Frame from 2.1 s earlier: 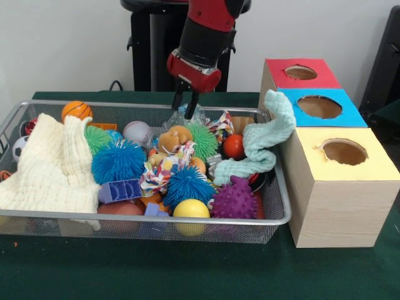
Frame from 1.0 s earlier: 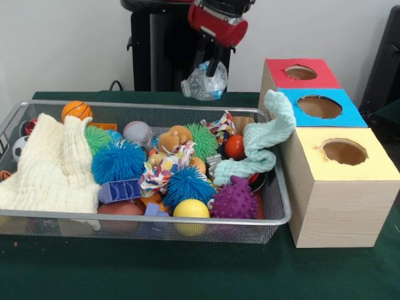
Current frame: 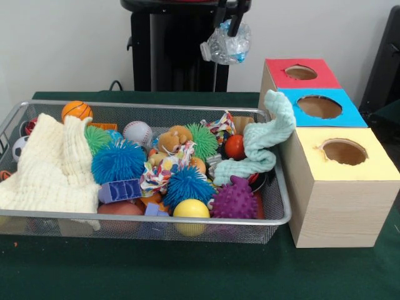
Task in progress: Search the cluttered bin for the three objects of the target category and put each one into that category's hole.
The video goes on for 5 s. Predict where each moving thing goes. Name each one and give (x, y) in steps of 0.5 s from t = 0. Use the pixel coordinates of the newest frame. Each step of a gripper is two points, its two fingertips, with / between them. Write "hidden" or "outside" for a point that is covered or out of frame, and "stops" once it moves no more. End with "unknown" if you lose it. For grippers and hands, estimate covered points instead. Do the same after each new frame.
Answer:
crushed clear plastic bottle: (227, 44) (254, 47) (283, 56) (305, 69) (316, 76) (322, 78) (323, 79) (322, 80) (324, 82) (326, 88) (321, 106)
gripper: (224, 31)/(216, 27) (250, 33)/(242, 30) (277, 40)/(267, 37) (304, 57)/(294, 54) (319, 65)/(310, 62) (323, 67)/(314, 64) (322, 69)/(314, 66) (322, 70)/(313, 67) (323, 72)/(314, 69) (331, 73)/(318, 69) (327, 77)/(305, 69)

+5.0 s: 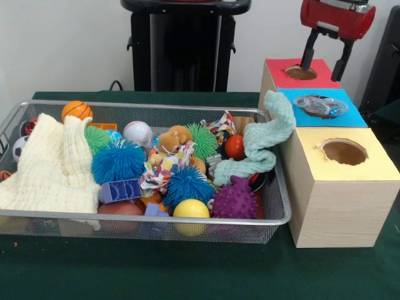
crushed clear plastic bottle: (321, 106) (321, 106) (321, 106) (321, 106) (310, 94) (253, 128) (231, 144) stops
gripper: (328, 77)/(305, 69) (325, 78)/(303, 69) (322, 79)/(313, 76) (319, 80)/(319, 80) (316, 97)/(316, 97) (317, 116)/(317, 116) (317, 115)/(317, 115) (307, 102)/(307, 102) (285, 99)/(263, 90) (263, 100)/(242, 90) (267, 116)/(244, 108)

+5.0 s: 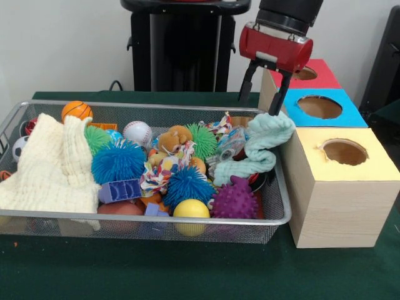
crushed clear plastic bottle: (231, 144) (231, 144) (231, 144) (231, 144) (231, 144) (231, 144) (231, 144) (229, 145) (229, 143) (235, 129) (238, 122)
gripper: (266, 115)/(243, 106) (273, 133)/(250, 126) (259, 132)/(236, 124) (235, 131)/(214, 122) (235, 149)/(213, 141) (248, 153)/(226, 145) (242, 150)/(222, 141) (232, 155)/(214, 145) (231, 156)/(215, 146) (233, 135)/(228, 131) (239, 131)/(233, 127)

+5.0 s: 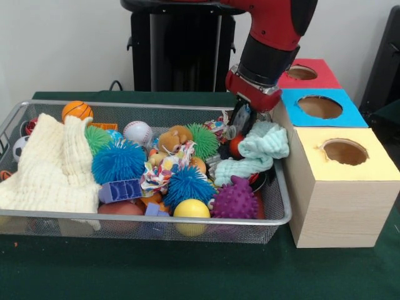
crushed clear plastic bottle: (239, 121) (248, 89) (255, 68) (276, 63) (306, 71) (328, 84) (337, 92) (330, 95) (327, 97) (326, 97) (322, 95)
gripper: (238, 128)/(233, 124) (248, 94)/(242, 90) (254, 78)/(248, 74) (280, 78)/(273, 74) (314, 86)/(307, 83) (331, 100)/(323, 97) (338, 106)/(331, 103) (327, 107)/(319, 104) (327, 111)/(308, 102) (326, 108)/(307, 99) (323, 96)/(304, 87)

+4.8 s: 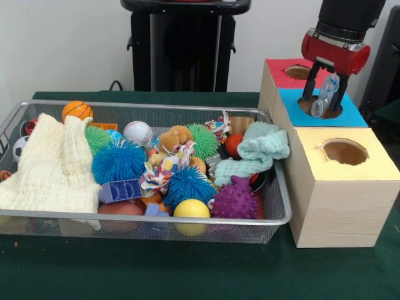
crushed clear plastic bottle: (326, 96) (319, 95) (313, 99) (316, 98) (318, 97) hidden hidden hidden hidden hidden hidden
gripper: (326, 106)/(307, 97) (320, 91)/(301, 82) (308, 95)/(290, 86) (302, 102)/(284, 92) (307, 112)/(289, 102) (307, 111)/(289, 101) (290, 104)/(272, 94) (238, 96)/(220, 85) (191, 92)/(174, 80) (161, 104)/(144, 92) (159, 134)/(140, 124)

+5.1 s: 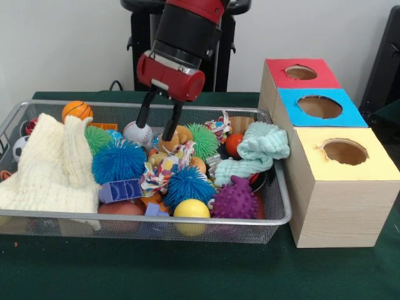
mint green cloth: (255, 152) (255, 152) (255, 152) (255, 152) (255, 146) (253, 141) (252, 141) (249, 142) (240, 147) stops
pale yellow plush toy: (162, 164) (162, 164) (158, 165) (157, 164) (168, 157) (184, 145) (189, 134) (180, 134) (153, 136) (135, 133) (100, 119)
brown plush toy: (175, 140) (175, 140) (174, 142) (176, 141) (192, 133) (208, 124) (212, 123) (204, 125) (187, 128) (174, 129) (173, 129)
multicoloured patterned cloth: (166, 169) (166, 170) (162, 172) (161, 172) (172, 165) (185, 158) (192, 152) (188, 155) (174, 161) (169, 160) (169, 160)
green spiky ball: (201, 141) (201, 141) (200, 142) (201, 141) (211, 138) (223, 137) (228, 138) (221, 140) (206, 141) (203, 139) (203, 139)
toy hamburger: (193, 169) (193, 169) (193, 169) (195, 168) (209, 165) (221, 163) (222, 164) (215, 168) (206, 168) stops
crushed black soda can: (252, 180) (252, 180) (252, 180) (253, 180) (257, 176) (258, 171) (257, 171) (256, 171) stops
gripper: (159, 136)/(140, 126) (168, 153)/(149, 144) (162, 165)/(145, 156) (157, 182)/(144, 174) (184, 167)/(176, 158) (200, 155)/(190, 146) (204, 144)/(188, 135) (194, 148)/(177, 138) (165, 147)/(149, 137) (155, 147)/(134, 137) (105, 131)/(80, 119)

